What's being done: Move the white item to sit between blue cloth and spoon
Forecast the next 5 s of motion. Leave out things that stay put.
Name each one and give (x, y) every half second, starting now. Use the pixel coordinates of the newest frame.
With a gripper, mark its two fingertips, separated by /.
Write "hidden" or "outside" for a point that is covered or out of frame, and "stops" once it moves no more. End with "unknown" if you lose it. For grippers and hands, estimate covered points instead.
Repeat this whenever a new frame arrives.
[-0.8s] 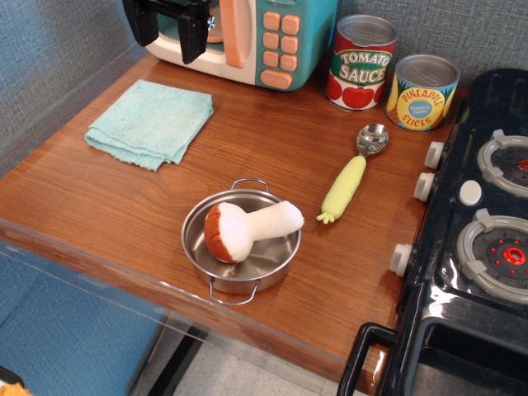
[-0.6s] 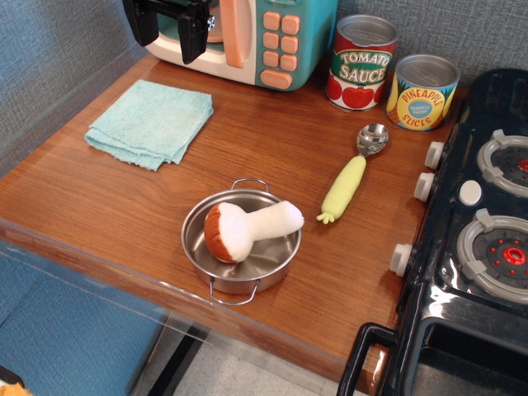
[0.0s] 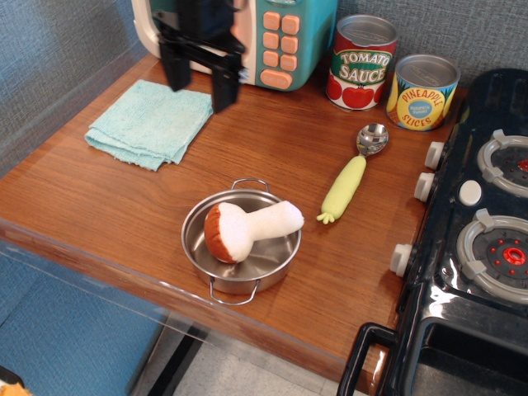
white plush mushroom with brown cap: (248, 229) (248, 229) (248, 229) (248, 229) (249, 214) (251, 176) (254, 139) (255, 122) (255, 119) (264, 126) (278, 125)
black robot gripper: (179, 88)/(223, 110) (221, 124)/(263, 154) (234, 154)/(273, 187) (248, 184)/(284, 219) (259, 187)/(290, 219) (266, 149)/(289, 170) (272, 111)/(288, 120) (272, 98)/(286, 106) (266, 91)/(284, 101) (257, 92)/(287, 111) (249, 92)/(291, 120)

